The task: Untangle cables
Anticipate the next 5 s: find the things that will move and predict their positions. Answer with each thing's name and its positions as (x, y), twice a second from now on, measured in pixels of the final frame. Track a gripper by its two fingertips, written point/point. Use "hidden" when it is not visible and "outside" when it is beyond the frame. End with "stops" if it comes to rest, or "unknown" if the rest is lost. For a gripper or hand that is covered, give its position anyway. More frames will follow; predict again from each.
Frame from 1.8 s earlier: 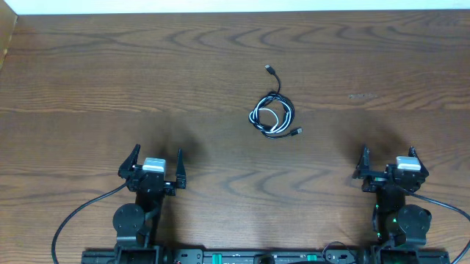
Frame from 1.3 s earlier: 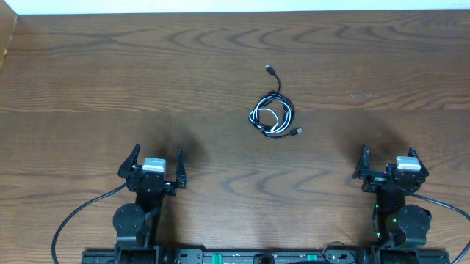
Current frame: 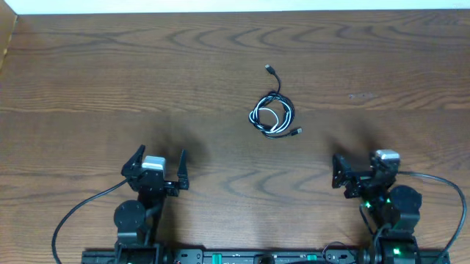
white cable: (270, 117) (270, 117) (270, 117) (270, 117) (270, 117) (278, 119) (278, 119) (279, 120) (279, 121) (280, 122) (281, 115)
robot's left gripper: (146, 147)/(184, 153) (163, 116)/(199, 127) (207, 93)/(239, 97) (222, 95)/(249, 99) (241, 96)/(262, 103) (254, 102)/(268, 108) (266, 103)/(280, 111) (258, 104)/(272, 110) (262, 113)/(268, 115) (263, 113)/(264, 114) (262, 97)/(263, 97)
robot's right gripper: (334, 157)/(366, 155) (330, 123)/(364, 115) (321, 106)/(350, 100) (315, 115)/(340, 110) (317, 115)/(343, 111) (318, 115)/(345, 112) (320, 115)/(348, 113) (320, 116)/(348, 114) (321, 116)/(348, 114) (322, 113)/(350, 112) (307, 106)/(329, 106)

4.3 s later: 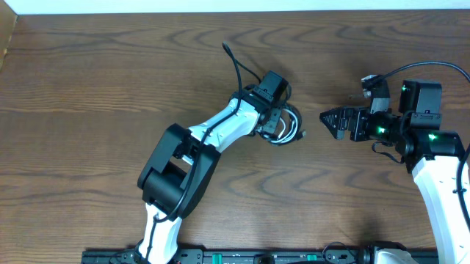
black cable: (283, 119) (283, 110) (283, 110) (280, 134) (279, 137) (282, 138) (287, 139) (278, 130) (269, 120) (261, 111) (258, 108)
white cable: (280, 125) (281, 118) (280, 118) (275, 138) (275, 140) (278, 142) (283, 142) (274, 133) (266, 123) (259, 114) (258, 109)
robot's left gripper: (263, 120)/(264, 120) (265, 95)/(266, 96) (265, 100)/(266, 100) (267, 99)/(268, 99) (254, 119)/(259, 119) (251, 137)/(258, 137) (252, 133)/(264, 132) (260, 134)/(267, 135) (261, 128)/(262, 128) (259, 93)/(260, 93) (258, 86)/(259, 86)
robot's right gripper: (321, 115)/(350, 114) (318, 106)/(342, 106) (291, 104)/(308, 105) (310, 124)/(315, 127) (310, 125)/(328, 133) (308, 127)/(330, 135) (308, 127)/(331, 136) (308, 128)/(331, 136) (294, 120)/(316, 125) (280, 94)/(296, 100) (271, 99)/(290, 93)

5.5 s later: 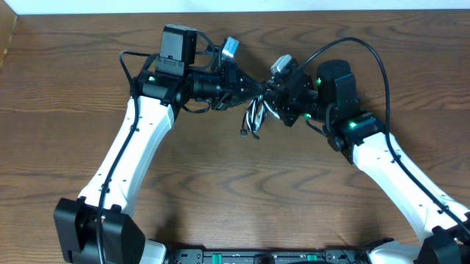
black cable: (258, 109) (270, 103) (286, 120) (250, 123) (247, 84) (250, 81) (253, 79) (251, 80) (249, 81) (275, 97) (275, 100)
white cable: (260, 109) (269, 106) (288, 121) (250, 126) (250, 88) (252, 88) (251, 87) (249, 88) (247, 89) (271, 101) (274, 102)
robot's left gripper: (265, 91)/(266, 90) (240, 92)/(241, 92) (240, 93)/(241, 93) (240, 86)/(240, 86) (249, 45)/(249, 45) (250, 37)/(250, 36) (250, 35)/(250, 34) (246, 32)/(246, 31) (249, 32)/(249, 31) (228, 80)/(237, 76) (254, 85)/(265, 89)
robot's right gripper: (261, 92)/(265, 88) (307, 96)/(307, 96) (346, 143)/(347, 144) (298, 110)/(320, 112) (267, 101)/(286, 97) (271, 102)/(289, 105) (289, 93)/(303, 95) (249, 82)/(264, 72) (231, 79)/(231, 79) (270, 79)/(270, 79) (280, 67)/(280, 67)

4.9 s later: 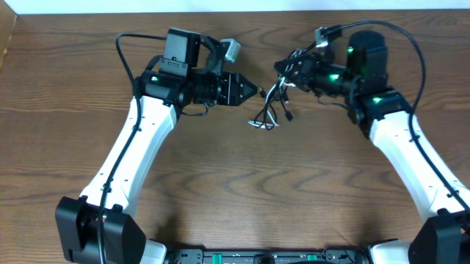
black cable: (275, 99) (278, 103) (279, 105) (275, 103) (272, 104) (269, 107) (265, 109) (265, 107) (266, 103) (266, 100) (265, 97)
white cable: (273, 101) (278, 105) (276, 109) (268, 113) (266, 113) (265, 112) (268, 113) (269, 116) (269, 112) (267, 110) (265, 108)
robot's left gripper: (246, 89)/(256, 90) (278, 86)/(289, 92) (282, 84)/(285, 85) (269, 88)/(271, 88) (260, 85)/(260, 85) (263, 89)/(264, 89) (264, 90)/(264, 90) (264, 89)/(265, 88) (265, 82)/(266, 82) (263, 76)/(263, 75) (263, 76)/(264, 76)
robot's right gripper: (277, 66)/(277, 66) (279, 67)/(279, 67) (276, 68)/(276, 68) (302, 57)/(310, 67) (296, 82)/(313, 73) (286, 67)/(305, 67) (315, 81)/(335, 85) (296, 80)/(311, 73) (286, 91)/(298, 86) (277, 136)/(285, 119) (281, 128)/(283, 124)

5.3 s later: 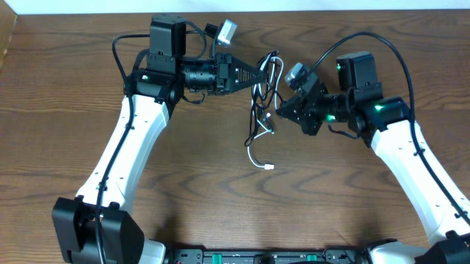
black cable: (264, 95) (263, 93) (262, 92) (262, 100) (264, 104) (266, 103) (267, 104) (265, 104) (261, 103) (267, 98) (270, 114)
white cable: (264, 107) (264, 108) (262, 109) (262, 107) (266, 103) (269, 101) (271, 102) (269, 101) (265, 100) (269, 95) (270, 103)
robot's right gripper: (278, 108)/(278, 107) (269, 82)/(270, 81) (256, 66)/(257, 66) (250, 75)/(271, 82) (307, 72)/(326, 73) (291, 96)/(311, 78) (290, 103)/(308, 84) (283, 102)/(295, 76) (267, 74)/(291, 51) (272, 59)/(272, 59) (294, 93)/(294, 93)

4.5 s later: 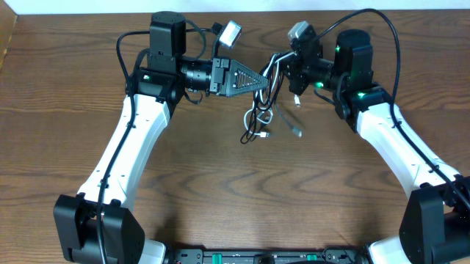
black cable: (267, 98) (270, 114) (270, 121) (276, 123) (275, 123) (275, 123) (277, 127) (280, 130) (279, 98) (270, 94) (262, 96)
white cable: (269, 95) (270, 103) (275, 111) (286, 116) (286, 115) (286, 116) (289, 122) (294, 125) (283, 92) (281, 86) (276, 89)
robot's left gripper: (266, 84)/(266, 84) (262, 84)/(262, 84) (249, 90)/(255, 90) (238, 97)/(250, 97) (259, 107)/(274, 104) (279, 114)/(297, 103) (279, 108)/(291, 99) (287, 103)/(288, 103) (273, 80)/(274, 80) (266, 81)/(267, 81) (265, 87)/(266, 87)
robot's right gripper: (272, 59)/(272, 59) (294, 93)/(294, 93) (300, 113)/(300, 113) (304, 119)/(304, 119) (303, 119)/(303, 119) (303, 120)/(303, 120) (303, 121)/(303, 121) (306, 122)/(306, 122) (306, 118)/(306, 118) (282, 101)/(282, 101) (269, 107)/(285, 97)

